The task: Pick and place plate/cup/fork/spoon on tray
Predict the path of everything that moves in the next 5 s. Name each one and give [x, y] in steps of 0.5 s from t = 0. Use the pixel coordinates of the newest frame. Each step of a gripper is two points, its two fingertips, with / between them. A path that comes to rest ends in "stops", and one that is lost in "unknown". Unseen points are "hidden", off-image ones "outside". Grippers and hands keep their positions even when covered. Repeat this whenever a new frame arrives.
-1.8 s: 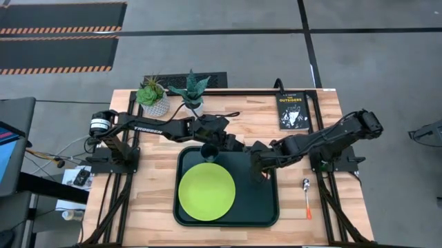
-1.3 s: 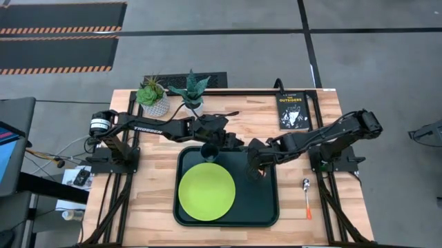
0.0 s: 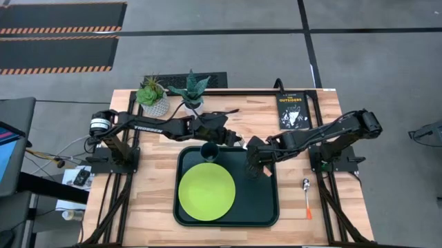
fork with peach handle: [255, 158] [254, 166] [255, 178] [254, 191] [248, 195] [247, 193] stops
robot's left gripper: [242, 139]/[242, 139] [241, 141]/[241, 141] [252, 157]/[252, 157] [250, 174]/[250, 174] [245, 173]/[245, 173] [246, 168]/[246, 168] [247, 170]/[247, 170] [245, 169]/[245, 169] [246, 166]/[245, 169] [248, 166]/[248, 168] [265, 155]/[265, 158]
robot's right gripper: [250, 163]/[253, 158] [260, 189]/[266, 179] [281, 214]/[289, 205] [282, 213]/[290, 205] [279, 209]/[288, 202] [279, 209]/[288, 201] [277, 207]/[286, 199] [276, 206]/[285, 198] [276, 206]/[285, 198] [276, 205]/[285, 198] [304, 198]/[318, 196]

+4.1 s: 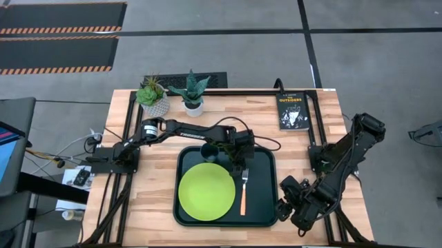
robot's left gripper: [246, 167]/[245, 169] [251, 164]/[251, 167] [266, 154]/[266, 158] [262, 157]/[262, 162] [261, 156]/[261, 162] [262, 151]/[264, 157] [263, 158]/[267, 160] [268, 156]/[272, 158] [269, 156]/[273, 157] stops
robot's right gripper: [276, 206]/[285, 198] [278, 203]/[287, 197] [302, 201]/[315, 199] [301, 203]/[311, 202] [306, 202]/[307, 202] [299, 200]/[300, 200] [290, 182]/[290, 182] [284, 178]/[284, 178] [284, 172]/[284, 172] [286, 167]/[286, 167] [287, 164]/[287, 164]

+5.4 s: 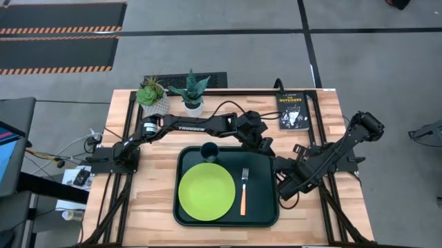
robot's left gripper: [271, 155]/[275, 156] [271, 156]/[275, 157] [271, 156]/[275, 157] [272, 154]/[275, 157] [269, 161]/[271, 163] [269, 162]/[271, 165] [269, 162]/[271, 165] [269, 162]/[270, 164] [274, 165]/[272, 167] [276, 169]/[272, 173] [279, 172]/[274, 178]
robot's right gripper: [287, 164]/[287, 164] [288, 161]/[288, 161] [289, 159]/[289, 159] [285, 172]/[285, 172] [292, 185]/[295, 181] [284, 191]/[288, 182] [287, 183]/[287, 182] [285, 188]/[285, 188] [286, 194]/[286, 194] [283, 198]/[283, 198] [283, 199]/[283, 199]

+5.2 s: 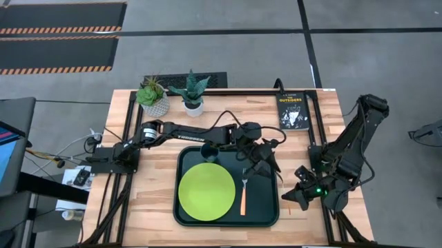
spoon with orange handle: [285, 192] [285, 192] [283, 190] [269, 184] [259, 185] [256, 192] [255, 193] stops
robot's left gripper: [280, 173]/[275, 180] [280, 174]/[277, 178] [279, 173]/[279, 173] [268, 164]/[268, 164] [257, 169]/[257, 169] [254, 176]/[254, 176] [254, 175]/[254, 176] [258, 171]/[258, 176] [248, 140]/[247, 146] [206, 108]/[207, 115] [195, 106]/[196, 113]
robot's right gripper: [283, 199]/[283, 198] [282, 198]/[282, 198] [280, 193]/[281, 193] [285, 199]/[290, 194] [287, 200]/[293, 193] [286, 200]/[292, 194] [286, 200]/[292, 194] [286, 197]/[292, 191] [261, 193]/[267, 186] [254, 187]/[255, 186] [253, 180]/[253, 179]

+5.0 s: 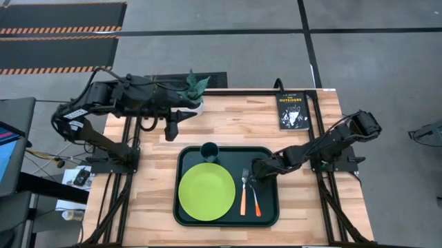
robot's left gripper: [195, 106]/[196, 113] [195, 106]/[196, 113] [195, 105]/[196, 113] [195, 106]/[197, 113] [198, 107]/[200, 114] [198, 107]/[200, 114] [198, 107]/[200, 114] [198, 108]/[199, 115] [198, 108]/[199, 115] [193, 117]/[194, 124] [192, 143]/[194, 148]
robot's right gripper: [253, 180]/[253, 179] [253, 181]/[253, 181] [252, 183]/[252, 183] [254, 178]/[254, 177] [250, 182]/[251, 182] [251, 179]/[251, 179] [250, 180]/[250, 180] [264, 193]/[264, 193] [262, 209]/[262, 208] [266, 200]/[266, 200] [267, 190]/[267, 190]

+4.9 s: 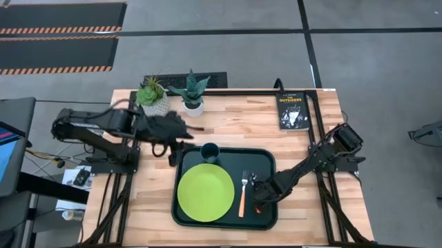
fork with peach handle: [243, 194] [242, 187] [242, 187] [240, 187] [244, 186] [248, 186] stops
spoon with orange handle: [256, 193] [254, 185] stops
robot's left gripper: [194, 137]/[195, 144] [182, 154]/[185, 157] [182, 152]/[184, 155] [182, 152]/[185, 155] [182, 151]/[185, 154] [182, 150]/[185, 153] [182, 149]/[185, 153] [179, 140]/[181, 143] [156, 124]/[155, 130] [153, 135]/[150, 141] [161, 143]/[158, 148]
robot's right gripper: [268, 192]/[268, 192] [262, 184]/[262, 184] [243, 188]/[243, 188] [238, 190]/[239, 190] [244, 188]/[244, 188] [247, 188]/[247, 188] [246, 188]/[247, 188] [246, 174]/[247, 173] [272, 122]/[273, 120] [284, 114]/[284, 114] [280, 126]/[280, 125]

